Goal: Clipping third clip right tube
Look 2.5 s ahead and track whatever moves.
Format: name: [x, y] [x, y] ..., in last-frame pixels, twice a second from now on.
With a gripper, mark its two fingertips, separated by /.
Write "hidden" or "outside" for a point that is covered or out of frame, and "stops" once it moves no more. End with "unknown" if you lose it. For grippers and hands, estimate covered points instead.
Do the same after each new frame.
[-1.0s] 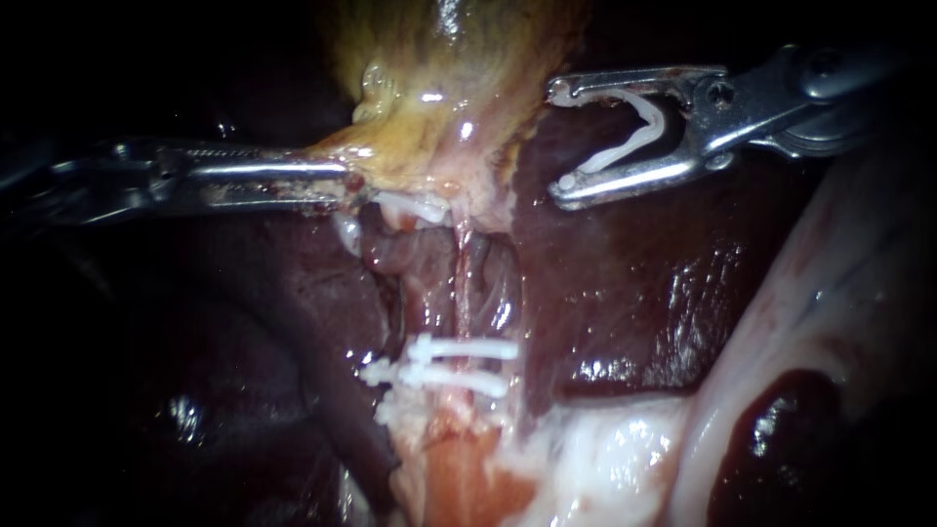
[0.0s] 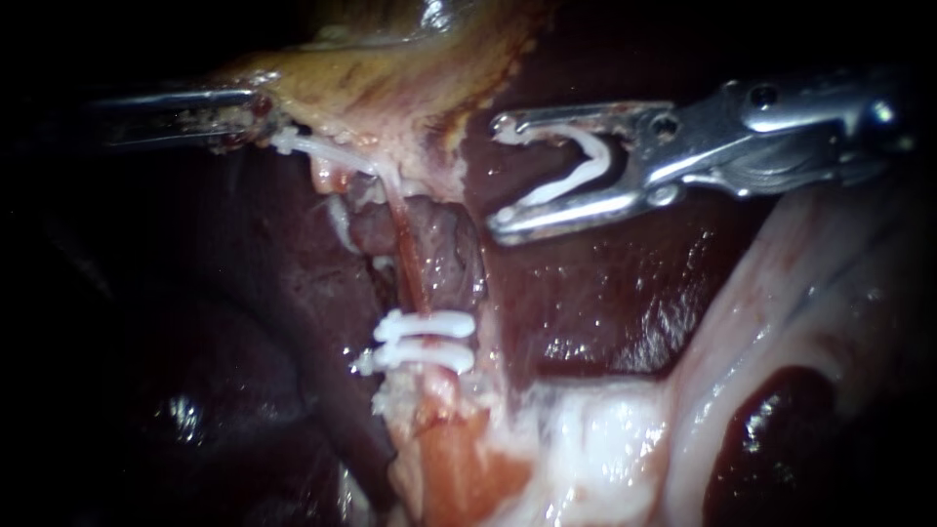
white surgical clip: [559, 170] [479, 230] [414, 256] [387, 251] [377, 241] [368, 232]
right gripper: [493, 127]/[492, 230] [435, 189]/[413, 283] [367, 217]/[349, 303] [333, 220]/[323, 289] [323, 220]/[316, 269] [314, 220]/[310, 249]

